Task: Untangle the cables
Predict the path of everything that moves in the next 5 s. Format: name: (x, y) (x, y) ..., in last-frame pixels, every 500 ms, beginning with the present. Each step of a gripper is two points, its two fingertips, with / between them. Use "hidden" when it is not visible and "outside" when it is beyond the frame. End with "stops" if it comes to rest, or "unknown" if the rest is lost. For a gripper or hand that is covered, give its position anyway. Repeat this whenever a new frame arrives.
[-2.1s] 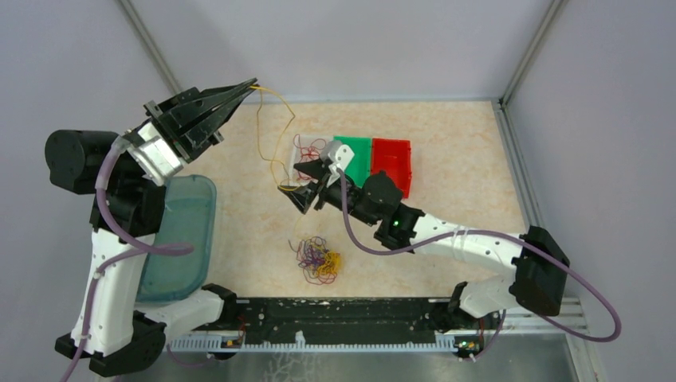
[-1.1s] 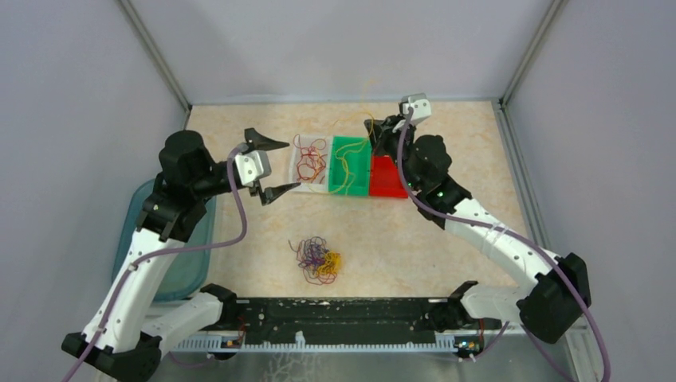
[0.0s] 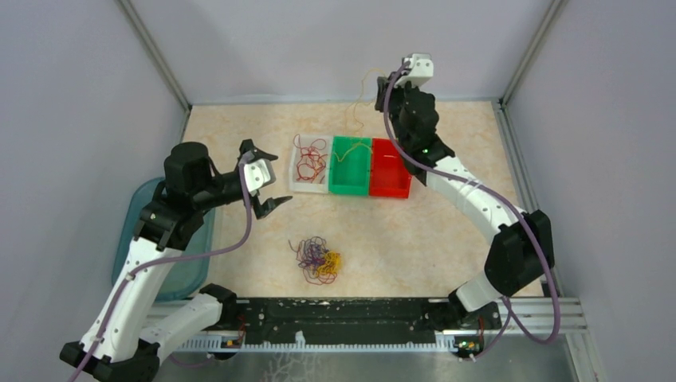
yellow cable: (357, 132) (376, 112) (373, 114) (375, 77) (367, 103) (358, 97) (356, 119) (354, 141) (351, 155) (351, 159) hidden
robot's right gripper: (380, 77)/(381, 77) (400, 30)/(401, 30) (399, 17)/(399, 17) outside (380, 21)/(380, 21) (367, 34)/(368, 34) (364, 87)/(365, 87) (364, 91)/(364, 91) (354, 128)/(354, 128) (361, 146)/(362, 146) (351, 163)/(352, 163)

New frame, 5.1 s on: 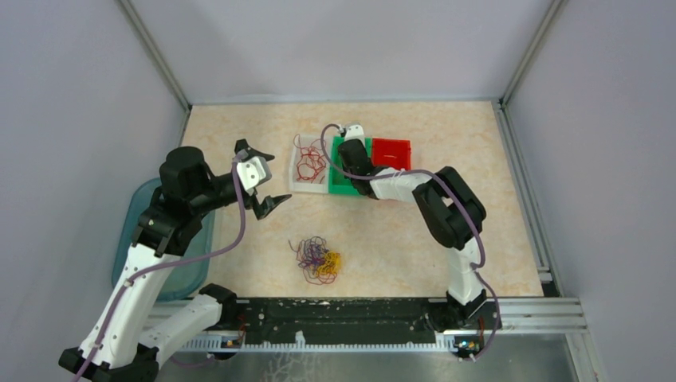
robot's left gripper: (275, 159)/(291, 194) (276, 158)/(292, 193) (275, 158)/(292, 193) (280, 179)/(294, 208) (279, 189)/(291, 218) (280, 189)/(291, 219) (281, 189)/(292, 220) (283, 190)/(293, 221) (283, 190)/(292, 221) (284, 190)/(292, 221) (290, 194)/(295, 228)
robot's right gripper: (351, 164)/(351, 164) (338, 152)/(353, 150) (341, 152)/(356, 150) (320, 226)/(329, 217) (332, 246)/(338, 240) (337, 255)/(342, 251) (336, 246)/(336, 246) (335, 248)/(345, 240) (336, 255)/(340, 251) (334, 245)/(334, 245) (314, 223)/(315, 222)

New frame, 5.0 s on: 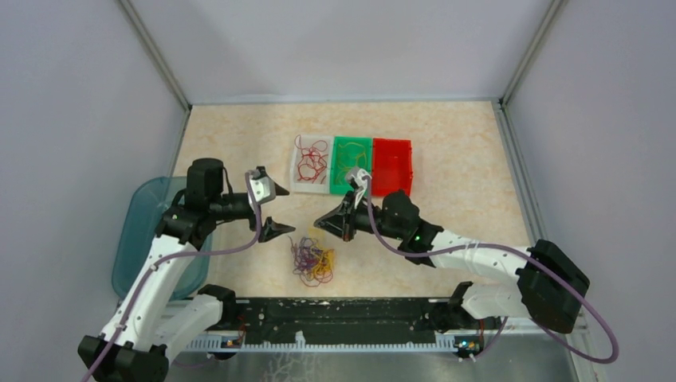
yellow cable: (322, 253) (305, 242) (300, 231) (296, 220) (292, 208) (286, 185) (278, 172) (274, 171) (276, 174) (290, 172) (318, 171)
yellow cable: (322, 264) (308, 258) (305, 255) (299, 251) (296, 246) (300, 245) (303, 243) stops
red cable: (314, 267) (305, 265) (303, 262) (300, 258) (301, 254) (302, 252) stops
purple cable: (307, 256) (295, 259) (292, 257) (292, 258) (295, 258) stops
robot's left gripper: (290, 194)/(295, 228) (296, 205)/(300, 233) (301, 216)/(301, 216) (300, 198)/(300, 198) (298, 187)/(298, 187) (284, 154)/(284, 154) (271, 137)/(271, 137) (271, 140)/(271, 140) (272, 149)/(272, 149) (281, 151)/(281, 151) (291, 154)/(301, 190)
robot's right gripper: (314, 222)/(314, 222) (294, 208)/(295, 207) (289, 208)/(293, 199) (311, 231)/(323, 207) (290, 222)/(301, 204) (287, 231)/(296, 217) (286, 244)/(294, 229) (299, 229)/(311, 206) (288, 188)/(302, 169) (288, 187)/(292, 180) (318, 153)/(318, 153)

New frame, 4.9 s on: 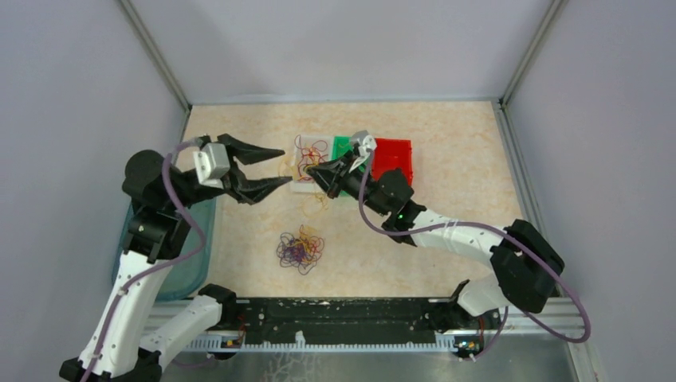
yellow cable: (308, 174) (344, 164) (347, 160) stops
yellow cable: (306, 240) (306, 240) (306, 240) (306, 240) (306, 240) (306, 240) (306, 240) (306, 240) (306, 238) (304, 231) (299, 218)
red cable: (305, 249) (305, 249) (305, 249) (305, 249) (305, 249) (305, 249) (305, 249) (305, 249) (305, 248) (305, 241) (303, 228)
robot's left gripper: (285, 151)/(292, 176) (287, 166)/(299, 200) (280, 171)/(293, 205) (278, 171)/(292, 206) (277, 171)/(291, 206) (278, 176)/(291, 211) (280, 182)/(292, 214) (271, 184)/(284, 214) (273, 188)/(284, 218) (275, 193)/(286, 223) (278, 191)/(288, 222)
robot's right gripper: (305, 166)/(305, 166) (342, 131)/(343, 131) (354, 126)/(355, 126) (357, 131)/(358, 131) (352, 139)/(357, 138) (350, 137)/(369, 133) (325, 197)/(338, 189) (301, 233)/(308, 224) (306, 237)/(309, 231) (302, 209)/(302, 209) (293, 203)/(293, 203)

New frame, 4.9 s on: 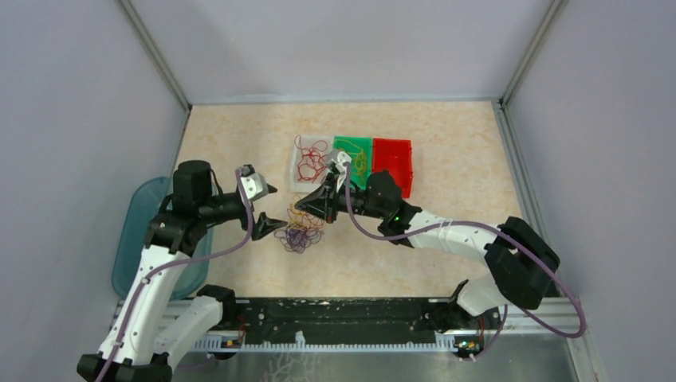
yellow cable: (301, 218) (289, 215) (278, 211) (281, 212) (284, 206) (283, 198) (276, 183) (270, 177) (266, 174) stops
red cable: (304, 228) (296, 229) (291, 232) (290, 233) (292, 231) (287, 229) (284, 224) (285, 225) (287, 227) (295, 231) (299, 241)
purple cable: (298, 240) (294, 242) (289, 249) (289, 251) (298, 246) (293, 246) (288, 247) (292, 246) (298, 246) (304, 246) (306, 246)
robot's left gripper: (278, 191)/(287, 222) (283, 192)/(290, 219) (288, 205)/(289, 209) (288, 208)/(288, 208) (290, 195)/(290, 195) (289, 191)/(289, 191) (281, 167)/(281, 167) (266, 141)/(266, 141) (271, 154)/(271, 154) stops
robot's right gripper: (295, 204)/(295, 204) (284, 202)/(284, 202) (274, 202)/(274, 200) (304, 213)/(312, 193) (278, 215)/(288, 192) (268, 212)/(276, 200) (284, 230)/(294, 218) (295, 238)/(307, 225) (294, 208)/(311, 180) (261, 208)/(272, 177) (259, 215)/(265, 201)

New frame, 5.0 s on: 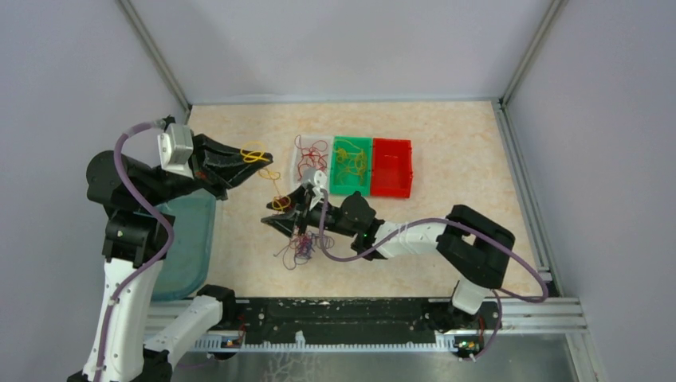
yellow cable: (265, 173) (257, 161) (254, 148) (269, 162) (280, 168) (312, 165) (344, 162) (348, 168) stops
red cable: (299, 242) (294, 268) stops
robot's left gripper: (272, 155)/(272, 155) (263, 136)/(263, 136) (259, 126)/(259, 126) (275, 143)/(275, 143) (277, 157)/(277, 157) (273, 162)/(288, 193) (266, 174)/(282, 205) (265, 175)/(282, 206) (267, 177)/(283, 207) (269, 179)/(285, 205) (270, 182)/(284, 212)
robot's right gripper: (261, 218)/(265, 206) (276, 235)/(279, 229) (285, 241)/(294, 226) (295, 205)/(304, 179) (285, 183)/(285, 182) (330, 140)/(330, 140) (352, 136)/(353, 136) (358, 142)/(362, 141) (353, 142)/(363, 140) (317, 207)/(325, 195) (308, 239)/(313, 232)

